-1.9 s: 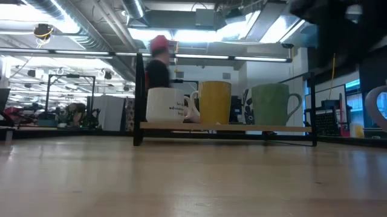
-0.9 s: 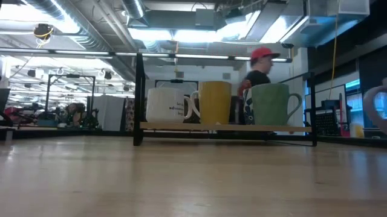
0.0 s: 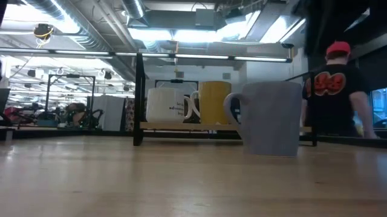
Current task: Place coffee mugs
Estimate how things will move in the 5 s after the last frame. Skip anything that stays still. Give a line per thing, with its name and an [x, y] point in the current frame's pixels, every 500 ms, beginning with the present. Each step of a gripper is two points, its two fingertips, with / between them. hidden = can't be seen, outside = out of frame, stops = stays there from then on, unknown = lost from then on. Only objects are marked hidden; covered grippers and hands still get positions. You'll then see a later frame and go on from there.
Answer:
lavender mug: [268, 119] [268, 119] [268, 119] [262, 118] [249, 118] [231, 61] [228, 86] [230, 95] [231, 99] stops
robot's left gripper: outside outside [279, 55]/[285, 48] [266, 101]/[272, 99] [261, 107]/[261, 107] [239, 48]/[239, 48] [232, 77]/[232, 77] [229, 92]/[229, 92] [233, 91]/[233, 91] stops
robot's right gripper: [319, 52]/[309, 55] outside outside outside outside outside outside outside outside outside outside

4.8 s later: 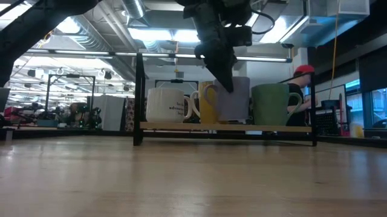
blue and white floral mug: hidden hidden hidden hidden hidden hidden hidden [365, 76] [330, 98] [320, 98] [320, 98]
robot's left gripper: [232, 92]/[232, 92] [233, 91]/[232, 91] [233, 90]/[231, 91] [230, 84]/[229, 85] [239, 56]/[238, 55] outside outside outside outside outside outside
robot's right gripper: outside outside outside outside outside outside outside outside [382, 42]/[338, 46] outside/[356, 0] outside

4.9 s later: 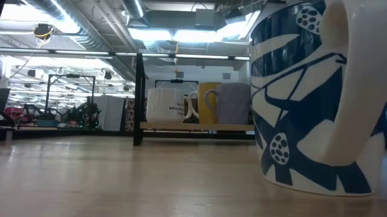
blue and white floral mug: [320, 98] [317, 98] [287, 98] [249, 78] [191, 74] [179, 80] [171, 93] [173, 96] stops
robot's left gripper: outside [276, 34]/[278, 16] [272, 52]/[271, 48] [259, 52]/[259, 52] [201, 58]/[201, 58] [187, 59]/[187, 59] [178, 79]/[178, 79] [180, 83]/[182, 83] [182, 80]/[189, 76] outside outside

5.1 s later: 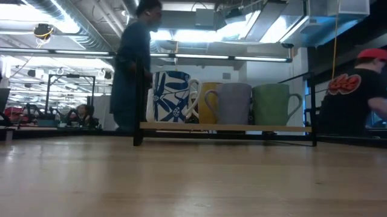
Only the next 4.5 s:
robot's left gripper: outside outside outside [80, 5]/outside [87, 39]/[77, 24] [88, 50]/[77, 37] [92, 50]/[83, 38] stops
robot's right gripper: outside outside outside outside outside/[351, 9] outside/[370, 26] outside outside stops

